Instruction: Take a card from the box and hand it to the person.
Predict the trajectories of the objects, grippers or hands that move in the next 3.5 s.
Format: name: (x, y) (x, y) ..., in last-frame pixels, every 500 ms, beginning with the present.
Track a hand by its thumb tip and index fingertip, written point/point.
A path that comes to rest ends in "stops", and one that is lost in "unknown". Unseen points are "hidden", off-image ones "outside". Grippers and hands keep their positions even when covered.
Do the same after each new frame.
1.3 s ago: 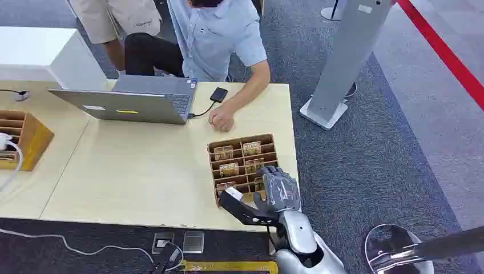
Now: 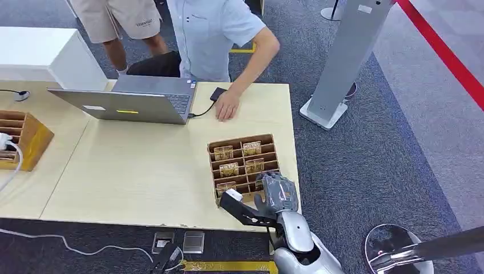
small golden card: (263, 183) (264, 187) (263, 189) (261, 189) (255, 181) (250, 161) hidden hidden
five-fingered robot hand: (256, 195)/(259, 176) (256, 192)/(258, 178) (256, 189)/(257, 180) (252, 185)/(253, 177) (243, 175)/(244, 166) (249, 155)/(251, 148) (258, 124)/(261, 117) (261, 95)/(265, 89)
human hand on the left: outside (73, 36)/(56, 45) (48, 53)/(30, 63) (45, 47)/(34, 54) (54, 42)/(40, 47) (61, 42)/(42, 47) stops
human hand on the right: (216, 104)/(217, 118) (223, 105)/(222, 118) (228, 105)/(227, 118) (228, 104)/(228, 118) (231, 103)/(231, 116) (232, 98)/(242, 106) (240, 100)/(254, 111) (250, 106)/(261, 125)

